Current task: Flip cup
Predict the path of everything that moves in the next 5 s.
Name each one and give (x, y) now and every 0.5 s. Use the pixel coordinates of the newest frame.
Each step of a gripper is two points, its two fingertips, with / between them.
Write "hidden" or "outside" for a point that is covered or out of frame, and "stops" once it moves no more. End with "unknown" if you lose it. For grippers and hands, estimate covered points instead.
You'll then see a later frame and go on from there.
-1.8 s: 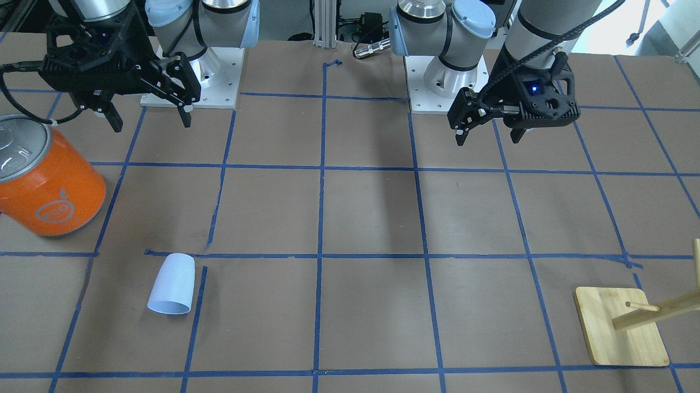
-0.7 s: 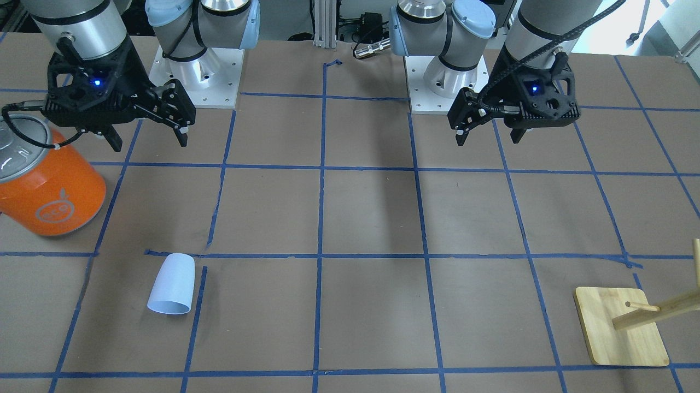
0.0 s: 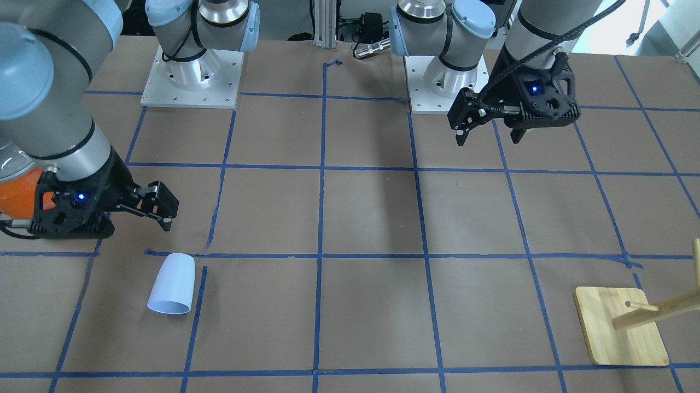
light blue cup: (172, 285) (172, 285) (172, 285) (172, 285) (190, 280) (209, 274) hidden (304, 258) (338, 254) stops
robot's left gripper: (511, 140)/(460, 143) (511, 140)/(461, 143) (511, 141)/(461, 144) (511, 141)/(461, 144) (513, 143)/(463, 146) (514, 142)/(463, 145) (544, 144)/(492, 147) (591, 143)/(539, 147) stops
robot's right gripper: (167, 224)/(112, 225) (178, 278)/(129, 277) (189, 293)/(143, 292) (194, 306)/(150, 304) (191, 300)/(163, 300) (185, 296)/(172, 296) (254, 279)/(243, 282) (319, 265)/(310, 271) (352, 257)/(348, 266) (360, 251)/(359, 260) (359, 253)/(358, 262)

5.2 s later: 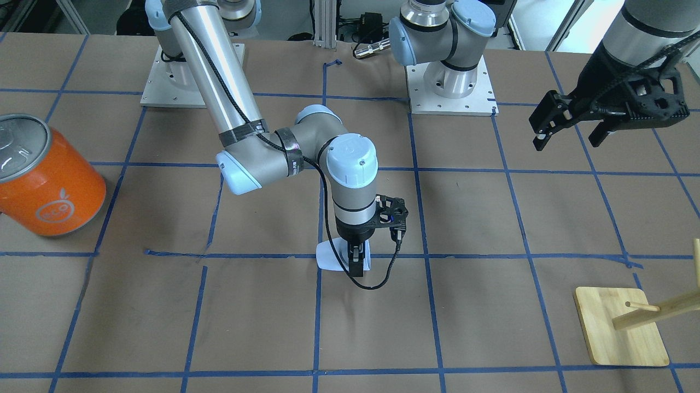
light blue cup: (343, 255) (347, 259) (349, 260) (349, 260) (349, 260) (349, 260) (349, 260) (351, 262) (359, 268) (412, 289) (466, 310)
robot's left gripper: (589, 143)/(538, 147) (588, 141)/(537, 145) (581, 145)/(531, 149) (569, 150)/(520, 154) (498, 194)/(452, 193) (430, 237)/(391, 233) (388, 264)/(352, 260) (369, 268)/(334, 265) (356, 277)/(345, 276) (387, 289)/(383, 289) (444, 306)/(440, 306)
robot's right gripper: (358, 253)/(358, 263) (357, 242)/(356, 272) (358, 240)/(356, 275) (326, 231)/(315, 269) (261, 199)/(230, 239) (204, 145)/(154, 173) (192, 129)/(134, 140) (175, 135)/(117, 132) (171, 137)/(112, 133) stops

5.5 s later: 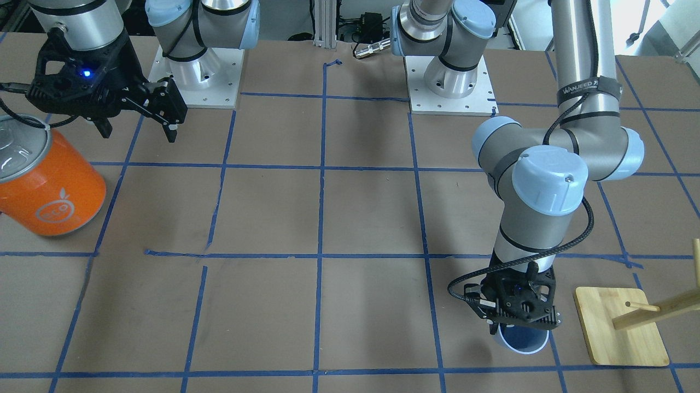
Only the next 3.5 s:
light blue cup: (521, 331) (515, 326) (508, 321) (502, 316) stops
robot's left gripper: (497, 332)/(492, 331) (497, 335)/(493, 335) (492, 331)/(488, 331) (507, 320)/(476, 316) (538, 256)/(484, 253) (541, 159)/(487, 160) (523, 140)/(471, 142) (502, 142)/(451, 141)

